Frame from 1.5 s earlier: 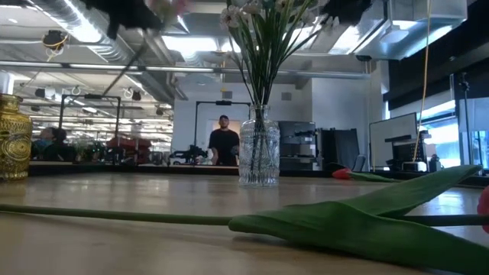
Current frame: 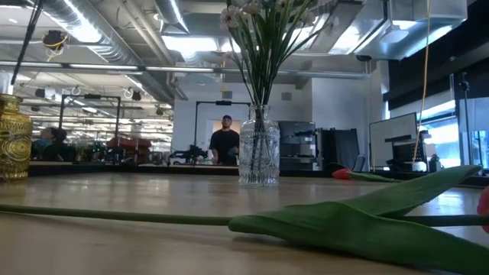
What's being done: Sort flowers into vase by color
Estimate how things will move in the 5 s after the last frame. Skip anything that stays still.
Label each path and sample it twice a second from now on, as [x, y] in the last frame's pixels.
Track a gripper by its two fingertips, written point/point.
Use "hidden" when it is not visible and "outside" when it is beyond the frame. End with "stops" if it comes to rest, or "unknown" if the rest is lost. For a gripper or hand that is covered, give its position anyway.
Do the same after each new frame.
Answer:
pink flower sprig: [33, 21] [28, 25] [23, 28] [15, 29] [6, 27] [23, 37] [37, 50] [37, 53] [35, 55] [30, 57] [28, 57]
robot's left gripper: outside outside outside outside [0, 29]/outside [7, 40]/[7, 39] [34, 40]/[34, 40] [38, 44]/[31, 36] [10, 45]/outside outside outside

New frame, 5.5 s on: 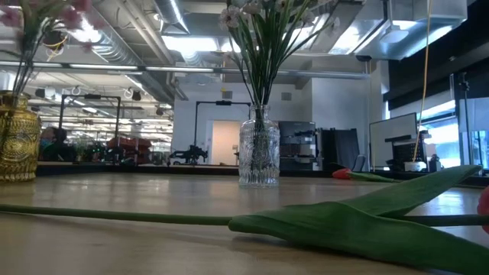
robot's right gripper: outside outside outside outside outside outside outside outside outside outside/[338, 3] outside/[340, 6]

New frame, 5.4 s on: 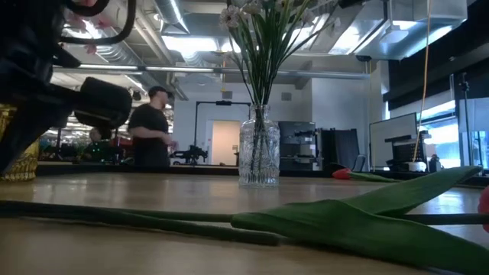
pink flower sprig: [80, 215] [78, 221] [75, 227] [68, 228] [45, 205] [22, 182] [26, 134] [82, 59] [106, 21] [68, 23] [47, 31]
robot's left gripper: outside outside outside outside outside outside outside [114, 18]/[114, 18] outside outside outside
robot's right gripper: outside/[341, 7] outside/[347, 13] outside/[347, 13] outside/[354, 17] outside/[356, 18] outside/[356, 18] outside/[354, 16] outside/[352, 14] outside outside/[338, 0] outside/[332, 15]

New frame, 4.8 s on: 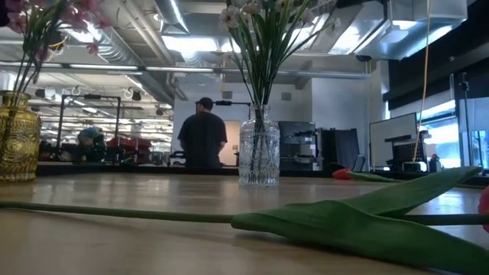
yellow glass vase: [15, 137] [15, 137] [15, 137] [15, 137] [11, 138] [4, 140] hidden hidden hidden hidden hidden
pink flower sprig: [34, 60] [36, 60] [36, 60] [36, 60] [34, 56] [31, 46] [30, 41] [25, 40] stops
pink flower sprig: [50, 27] [41, 37] [32, 32] [37, 37] [35, 37] [28, 29] [22, 23] [19, 22] stops
robot's left gripper: outside outside outside outside outside outside outside outside outside [1, 1]/outside outside
robot's right gripper: outside/[337, 7] outside/[324, 17] outside/[325, 18] outside/[325, 18] outside/[322, 15] outside/[322, 14] outside/[322, 13] outside/[321, 13] outside/[316, 21] outside/[310, 29] [301, 4]/[309, 35]

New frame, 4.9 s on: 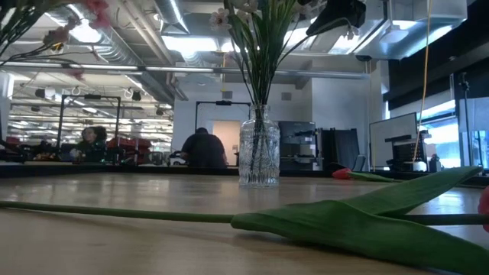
pink flower sprig: [21, 41] [21, 41] [21, 41] [21, 41] [21, 41] [21, 41] [21, 41] [21, 41] [23, 41] [25, 44] [31, 51]
pink flower sprig: [17, 21] [17, 21] [17, 21] [17, 21] [17, 21] [17, 21] [17, 21] [17, 21] [17, 21] [20, 26] [28, 35]
robot's right gripper: [301, 4]/[309, 35] [303, 2]/[310, 34] [303, 2]/[309, 34] [302, 4]/[309, 34] [300, 3]/[310, 35] [325, 30]/[333, 53] [374, 55]/[373, 70] [398, 48]/[389, 70] stops

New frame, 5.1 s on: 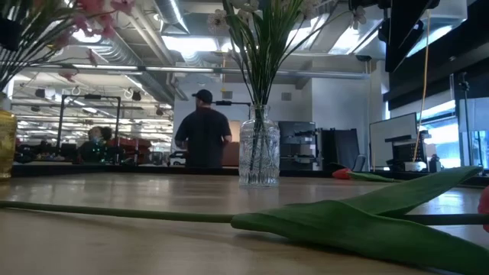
yellow glass vase: [4, 138] [10, 139] [16, 139] [29, 140] [43, 141] [48, 141] stops
pink flower sprig: [32, 52] [37, 55] [41, 58] [53, 61] [65, 64] [71, 67] stops
pink flower sprig: [29, 37] [31, 41] [33, 46] [42, 51] [49, 56] [50, 59] [47, 61] stops
robot's left gripper: outside [0, 122]/outside outside outside [5, 143]/outside [12, 134]/outside outside [78, 37]/outside [234, 135]/[220, 121] [297, 231]/[294, 239] [264, 42]/[264, 42]
robot's right gripper: [396, 47]/[392, 70] [397, 47]/[393, 70] [394, 49]/[390, 71] [394, 49]/[390, 71] [394, 49]/[391, 71] [395, 49]/[391, 71] [384, 38]/[379, 65] [451, 19]/[429, 57] outside outside/[462, 56] outside/[471, 57]

